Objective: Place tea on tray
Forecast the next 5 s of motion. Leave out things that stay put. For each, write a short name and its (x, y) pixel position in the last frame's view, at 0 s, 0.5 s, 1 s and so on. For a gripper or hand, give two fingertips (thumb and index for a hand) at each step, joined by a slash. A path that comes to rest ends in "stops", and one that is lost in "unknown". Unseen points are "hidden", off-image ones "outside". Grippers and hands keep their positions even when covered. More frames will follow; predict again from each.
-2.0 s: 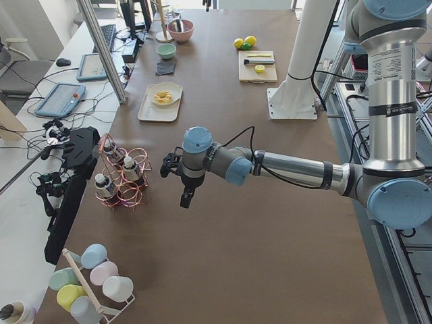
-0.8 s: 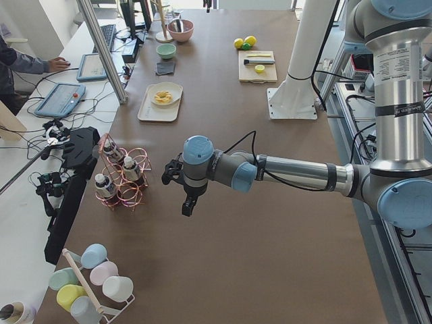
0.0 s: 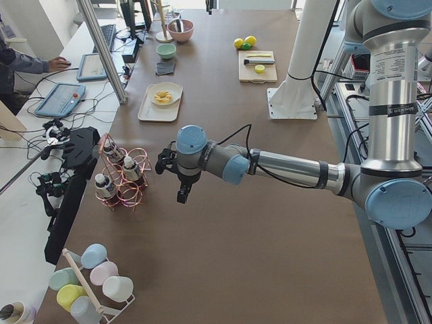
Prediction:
tea bottle with white cap: (134, 172) (134, 172) (134, 172) (134, 172) (133, 172) (132, 173) (131, 173) (131, 173) (130, 172) (126, 169) (123, 158)
hand on the right: outside (12, 45)/(16, 50) (44, 41)/(49, 43) (77, 36)/(85, 36) (102, 32)/(111, 30) (102, 32)/(110, 30) (102, 31)/(109, 30) (96, 34)/(102, 35) (86, 38)/(91, 43) (90, 44)/(95, 41) (86, 46)/(92, 41)
robot's left gripper: (184, 201)/(192, 180) (154, 182)/(164, 164) (134, 177)/(144, 161) (126, 171)/(135, 156) (126, 172)/(133, 160) (126, 170)/(130, 162) (125, 169)/(130, 158) (121, 168)/(127, 158) (121, 169)/(126, 160) (118, 165)/(121, 159) (106, 151)/(109, 144)

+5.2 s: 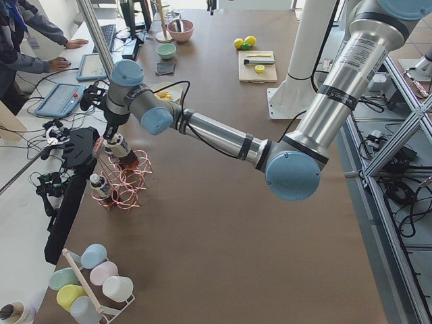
tea bottle with white cap: (122, 151) (153, 122) (182, 97) (203, 93) (223, 88) (224, 89) stops
hand on the right: (82, 46)/(88, 43) (82, 46)/(88, 43) (82, 46)/(88, 43) (76, 48)/(82, 44) (70, 49)/(77, 46) outside outside outside outside outside outside
robot's left gripper: (109, 140)/(113, 133) (138, 112)/(140, 105) (175, 85)/(176, 80) (205, 77)/(205, 73) (220, 77)/(220, 73) (222, 80)/(222, 76) (222, 81)/(222, 77) (223, 81)/(223, 71) (218, 82)/(220, 71) (203, 98)/(207, 87) (189, 132)/(196, 117)
robot's right gripper: (209, 18)/(206, 14) (209, 18)/(206, 14) (208, 18)/(204, 14) (207, 18)/(204, 14) (208, 18)/(205, 14) (208, 17)/(205, 13) (208, 17)/(205, 13) (208, 17)/(205, 13) (197, 19)/(195, 16) (193, 31)/(193, 28) (199, 47)/(200, 44)

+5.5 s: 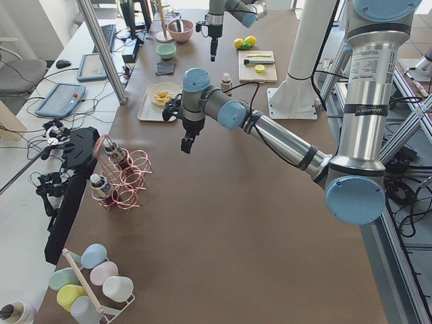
tea bottle with white cap: (226, 91) (226, 91) (226, 91) (226, 91) (223, 89) (203, 90) (175, 92) (162, 95) (159, 98) stops
robot's left gripper: (187, 153)/(196, 136) (187, 154)/(196, 137) (186, 153)/(195, 136) (186, 152)/(195, 136) (187, 153)/(196, 136) (186, 153)/(195, 136) (187, 158)/(195, 141) (185, 164)/(193, 147) (185, 164)/(193, 147) (185, 164)/(193, 146) (188, 170)/(194, 152)
robot's right gripper: (211, 64)/(213, 58) (225, 74)/(225, 67) (225, 78)/(224, 71) (224, 80)/(224, 74) (224, 79)/(224, 76) (206, 71)/(206, 68) (170, 77)/(171, 73) (154, 86)/(155, 83) (154, 87)/(155, 84) (153, 88)/(155, 81) (156, 76)/(158, 68)

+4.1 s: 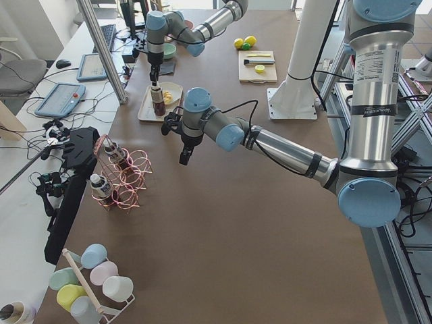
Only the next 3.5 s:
robot's left gripper: (185, 164)/(193, 146) (186, 165)/(194, 147) (188, 174)/(194, 155) (193, 192)/(199, 172) (198, 197)/(204, 177) (197, 201)/(204, 180) stops
robot's right gripper: (154, 87)/(155, 84) (153, 87)/(155, 79) (161, 68)/(162, 60) (176, 41)/(174, 35) (189, 19)/(185, 13) (202, 9)/(198, 4) stops

